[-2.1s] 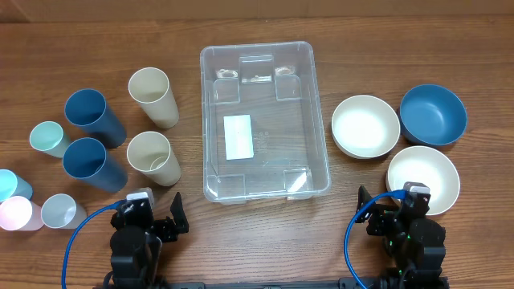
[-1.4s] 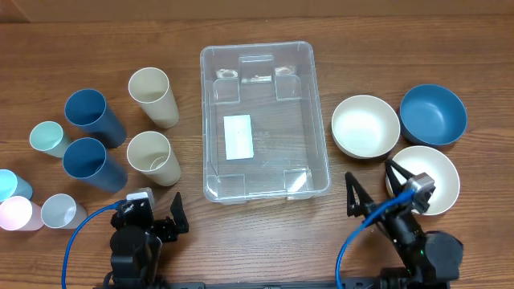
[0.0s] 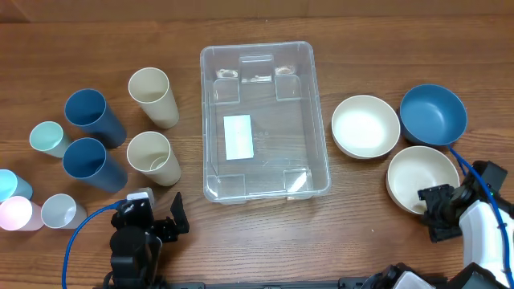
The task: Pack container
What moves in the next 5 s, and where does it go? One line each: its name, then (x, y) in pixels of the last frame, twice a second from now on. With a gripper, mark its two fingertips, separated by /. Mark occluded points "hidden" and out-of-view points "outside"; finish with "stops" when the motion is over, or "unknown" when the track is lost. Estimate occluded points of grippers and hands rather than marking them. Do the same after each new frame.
cream bowl: (422, 181) (371, 138) (320, 95) (256, 86) (256, 99) stops
blue bowl: (433, 116) (433, 116) (433, 116) (433, 116) (433, 116) (432, 116) (420, 114) (357, 108) (295, 102) (257, 99) (257, 99)
cream bowl: (365, 127) (365, 127) (365, 127) (365, 127) (365, 127) (365, 127) (364, 127) (359, 129) (353, 130) (353, 124) (360, 106)
robot's right gripper: (424, 202)/(432, 229) (424, 224)/(424, 224) (379, 114)/(379, 114) (286, 90)/(286, 90) (283, 72)/(309, 76) (455, 98)/(477, 130) (436, 139)/(440, 147) (458, 82)/(458, 82) (287, 95)/(288, 95) (370, 61)/(400, 81) (373, 141)/(395, 161)

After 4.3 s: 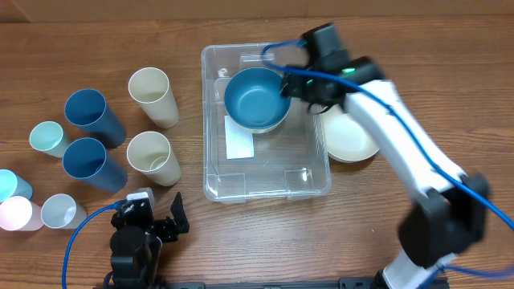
cream bowl: (350, 131) (357, 113) (365, 96) (355, 84) (277, 92) (257, 95) stops
robot's left gripper: (138, 201)/(178, 194) (138, 201)/(178, 194) (138, 201)/(178, 194) (138, 201)/(178, 194) (138, 200)/(178, 194) (138, 200)/(178, 193) (144, 181)/(184, 183) (128, 123)/(178, 119) (121, 140)/(167, 123) (8, 207)/(32, 159) outside
robot's right gripper: (287, 83)/(313, 90) (396, 122)/(422, 147) (374, 164)/(377, 167) (368, 76)/(368, 76) (283, 96)/(285, 96) (377, 40)/(417, 66) (472, 59)/(497, 102) stops

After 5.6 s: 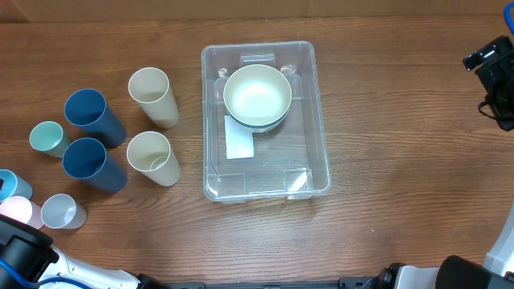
small light blue cup: (11, 186) (7, 186) hidden (177, 44) (290, 57) (292, 62) (292, 73) stops
robot's left gripper: outside outside outside (212, 39)/(212, 39) (280, 49)/(280, 49) (277, 56)/(280, 57) (267, 62)/(281, 66) (84, 69)/(119, 60) outside/(7, 156) (20, 210)/(32, 185) (5, 230)/(15, 205)

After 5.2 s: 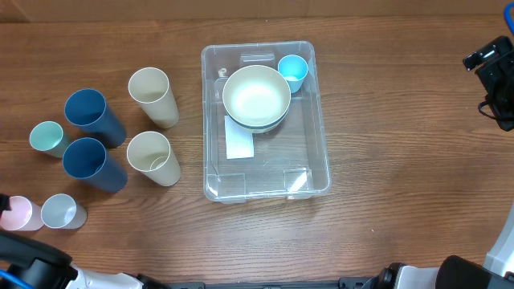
small pink cup: (20, 214) (27, 209) (71, 142) (194, 52) (290, 66) (291, 67) stops
small mint green cup: (51, 139) (51, 139) (51, 139) hidden (51, 139) (51, 139) (51, 139) (48, 104) (44, 60) (150, 49) (293, 59)
robot's left gripper: outside/(7, 213) (15, 222)/(16, 222) outside (229, 46)/(229, 46) (272, 59)/(274, 60) (165, 28)/(203, 26) outside/(10, 121) (32, 156)/(47, 141) (33, 142)/(33, 142) (231, 24)/(231, 24) (277, 48)/(279, 49)

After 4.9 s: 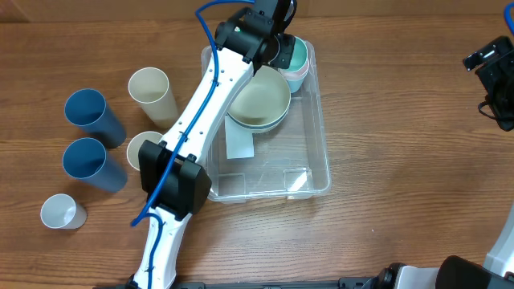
small grey cup: (63, 211) (63, 211) (63, 211) (65, 210) (29, 182) (99, 129) (258, 71) (290, 59) stops
robot's left gripper: (277, 48)/(278, 48) (176, 27)/(211, 26) (25, 163)/(50, 138) (47, 224)/(58, 201) (57, 224)/(57, 224) (107, 55)/(107, 55) (273, 52)/(273, 52) (235, 38)/(264, 44) (260, 33)/(260, 33) (299, 28)/(301, 28) (167, 60)/(187, 58)

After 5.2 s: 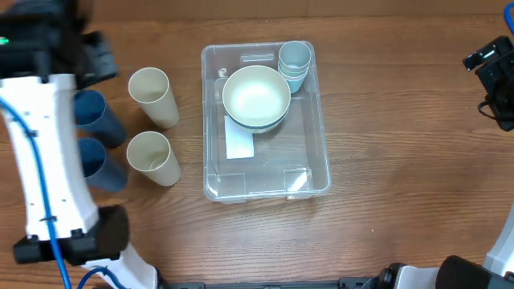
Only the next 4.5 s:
tall dark blue cup: (95, 118) (95, 118) (76, 101) (197, 108) (294, 114) (296, 115) (298, 116) stops
tall dark blue cup: (94, 165) (94, 165) (94, 165) (94, 165) (94, 165) (94, 165) (94, 165) (98, 143) (109, 90) (252, 90)
robot's left gripper: (80, 78)/(106, 67) (65, 130)/(84, 117) (59, 114)/(59, 114) (225, 73)/(225, 73) (280, 108)/(280, 108) (263, 98)/(287, 105) (46, 127)/(81, 108) (79, 183)/(86, 175) (46, 114)/(46, 114) (261, 81)/(261, 81)

